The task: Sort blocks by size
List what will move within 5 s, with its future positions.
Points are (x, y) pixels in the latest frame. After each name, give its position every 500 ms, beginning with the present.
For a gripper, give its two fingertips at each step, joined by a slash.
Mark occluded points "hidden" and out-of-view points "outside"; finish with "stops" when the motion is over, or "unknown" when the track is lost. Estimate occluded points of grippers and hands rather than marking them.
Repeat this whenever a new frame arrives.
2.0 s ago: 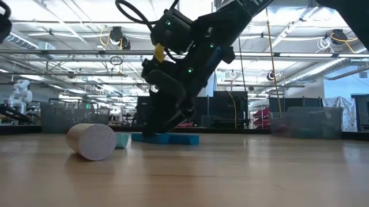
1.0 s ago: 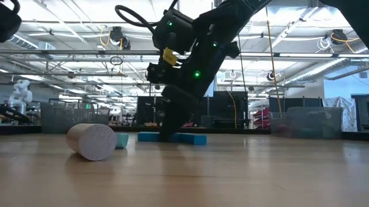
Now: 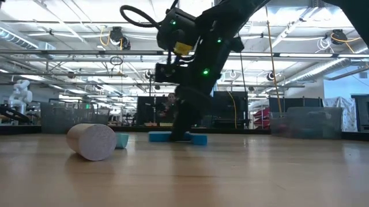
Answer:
long blue rectangular block: (170, 137) (164, 94) (146, 63) (142, 36) (140, 29) (138, 27) (138, 29) (113, 53) (90, 67) (81, 89) hidden
blue rectangular block: (196, 139) (208, 139) stops
robot's left gripper: outside (58, 21)/(53, 12) (89, 36)/(81, 33) (122, 36)/(104, 46) (139, 21)/(122, 30) (138, 14)/(131, 16) (141, 17)/(137, 19) (119, 46)/(118, 47) (94, 64)/(97, 66) (84, 89)/(86, 92) (89, 99)/(93, 103)
robot's right gripper: (176, 142)/(176, 140) (167, 98)/(167, 97) (148, 65)/(147, 69) (147, 36)/(143, 44) (147, 33)/(142, 40) (141, 24)/(137, 33) (142, 31)/(136, 41) (165, 83)/(161, 88) (182, 110)/(178, 111) (188, 116)/(183, 117) (197, 120)/(191, 121)

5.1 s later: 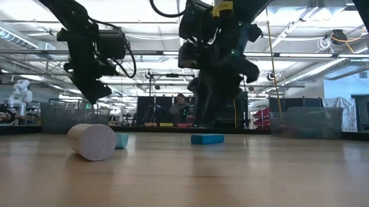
blue rectangular block: (208, 139) (209, 139) (209, 139) (210, 139) (190, 129) (173, 108) (168, 88) (167, 82) (165, 78) (162, 74) (161, 73)
robot's left gripper: (88, 98)/(93, 104) (93, 101)/(98, 107) (115, 96)/(119, 101) (129, 89)/(132, 92) (136, 88)/(144, 83) (149, 78)/(158, 69) (151, 79)/(161, 69) (151, 80)/(159, 71) (155, 75)/(158, 72) (154, 76)/(159, 70) (156, 73)/(159, 71)
robot's right gripper: (203, 123)/(195, 123) (209, 129)/(198, 127) (215, 146)/(204, 143) (211, 145)/(206, 143) (187, 131)/(185, 128) (173, 108)/(174, 104) (167, 89)/(169, 84) (163, 83)/(165, 78) (163, 80)/(165, 75) (160, 73)/(162, 67) (160, 73)/(162, 67)

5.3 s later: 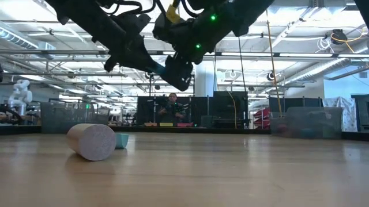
blue rectangular block: (160, 72) (131, 83) (102, 93) (79, 102) hidden hidden hidden hidden hidden hidden hidden
small mint green block: (120, 140) (120, 140) (120, 140) (120, 140) (120, 140) (120, 140) (146, 135) (173, 130) (199, 124) (235, 111) (271, 97)
robot's left gripper: (153, 70)/(155, 68) (127, 65)/(130, 63) (78, 78)/(81, 78) (70, 78)/(80, 80) (76, 79)/(87, 80) (80, 78)/(91, 78) (82, 77)/(93, 76) (83, 76)/(93, 76) (99, 77)/(109, 77) (112, 86)/(122, 86) (129, 89)/(138, 89)
robot's right gripper: (167, 74)/(171, 66) (178, 90)/(182, 81) (195, 119)/(195, 111) (181, 115)/(179, 113) (131, 116)/(132, 117) (113, 133)/(122, 133) (110, 139)/(116, 139) (130, 135)/(132, 134) (201, 125)/(197, 123) (251, 104)/(248, 103) (284, 94)/(285, 92)

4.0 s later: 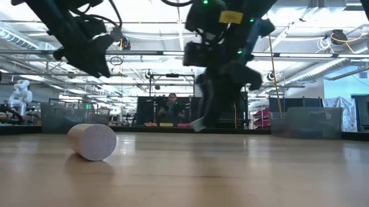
small mint green block: (199, 124) (235, 111) (271, 97) (291, 100) hidden hidden hidden hidden hidden hidden hidden
robot's left gripper: (99, 77)/(109, 77) (112, 86)/(122, 86) (129, 89)/(138, 89) (131, 87)/(139, 86) (131, 86)/(139, 86) (132, 86)/(140, 85) (131, 85)/(140, 84) (134, 83)/(142, 84) (147, 73)/(154, 73) (154, 67)/(161, 66) (154, 68)/(161, 66)
robot's right gripper: (201, 125)/(197, 123) (251, 104)/(248, 103) (284, 94)/(285, 92) (291, 101)/(296, 98) (293, 110)/(299, 106) (280, 81)/(283, 84) (298, 57)/(296, 70) (348, 39)/(339, 67) outside outside outside

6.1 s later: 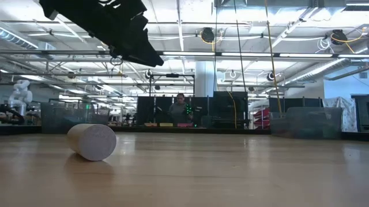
yellow block: hidden (248, 108) (216, 87) (178, 65) (164, 58) (163, 58) (164, 58) (165, 58) (165, 58) (146, 53) (103, 58)
robot's left gripper: (156, 64)/(162, 63) (153, 50)/(159, 48) (143, 39)/(149, 35) (143, 41)/(151, 33) (148, 47)/(155, 37) (149, 49)/(156, 39) (148, 55)/(158, 43) (158, 61)/(169, 55) (164, 56)/(169, 53) (152, 50)/(157, 47) (111, 56)/(114, 53)
robot's right gripper: outside (295, 137)/(287, 129) (206, 92)/(207, 88) (170, 71)/(173, 67) (157, 62)/(160, 57) (160, 61)/(164, 56) (160, 61)/(164, 56) (162, 64)/(165, 59) (160, 62)/(164, 58) (167, 67)/(174, 59) (199, 75)/(204, 67)

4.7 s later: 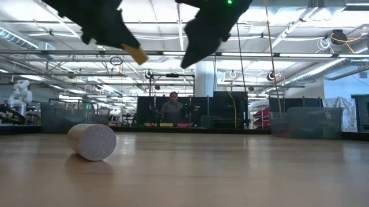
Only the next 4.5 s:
yellow block: (133, 50) (83, 64) hidden hidden hidden hidden hidden hidden hidden hidden
wooden cylinder block: (92, 141) (92, 141) (92, 141) (92, 141) (92, 141) (92, 141) (93, 137) (96, 124) (94, 77) (90, 38)
robot's left gripper: (135, 49)/(140, 46) (89, 64)/(89, 58) outside outside outside outside outside outside (44, 43)/(32, 19) (85, 39)/(85, 19)
robot's right gripper: (181, 66)/(188, 59) (207, 83)/(211, 73) (193, 106)/(192, 103) (163, 74)/(157, 77) (136, 57)/(119, 69) (98, 111)/(82, 112) (90, 138)/(78, 133) (93, 127)/(80, 132) (88, 82)/(92, 81) (88, 31)/(100, 25)

